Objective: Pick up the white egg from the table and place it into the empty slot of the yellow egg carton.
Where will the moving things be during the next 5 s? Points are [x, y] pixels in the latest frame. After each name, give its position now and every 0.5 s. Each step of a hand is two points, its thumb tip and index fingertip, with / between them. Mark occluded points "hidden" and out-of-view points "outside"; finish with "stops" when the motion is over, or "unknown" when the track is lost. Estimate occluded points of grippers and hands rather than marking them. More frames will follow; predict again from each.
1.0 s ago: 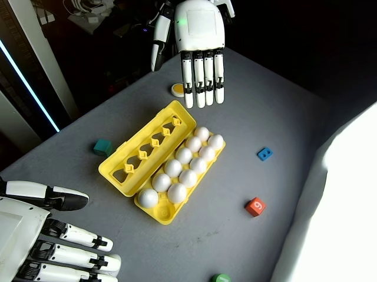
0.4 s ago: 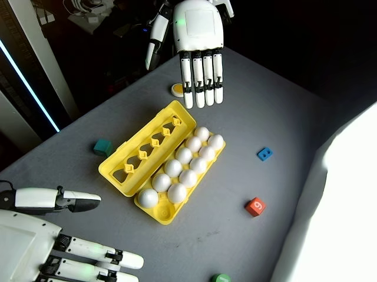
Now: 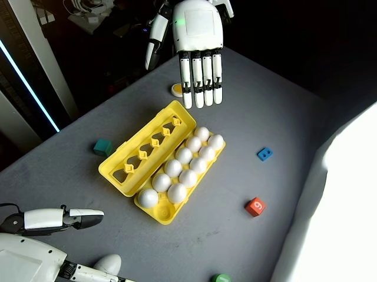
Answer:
white egg: [107, 268] [107, 268] [107, 268] [108, 269] [109, 269] [110, 268] [113, 264] [135, 244] [166, 203] hidden hidden
left robot hand: [103, 216]/[137, 281] [97, 221]/[120, 281] [106, 238]/[114, 281] [106, 245]/[115, 281] [105, 252]/[116, 281] [105, 256]/[117, 279] [107, 254]/[121, 276] [128, 234]/[143, 257] [158, 193]/[174, 214] [163, 188]/[176, 209] [166, 184]/[177, 209]

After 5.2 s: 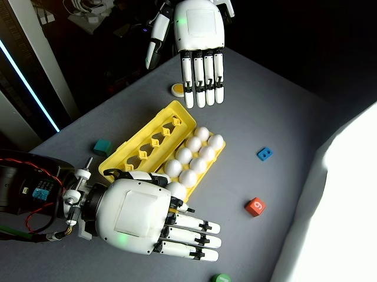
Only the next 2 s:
left robot hand: [167, 183]/[177, 209] [166, 177]/[188, 211] [149, 181]/[178, 215] [99, 189]/[131, 226] [80, 214]/[94, 240]

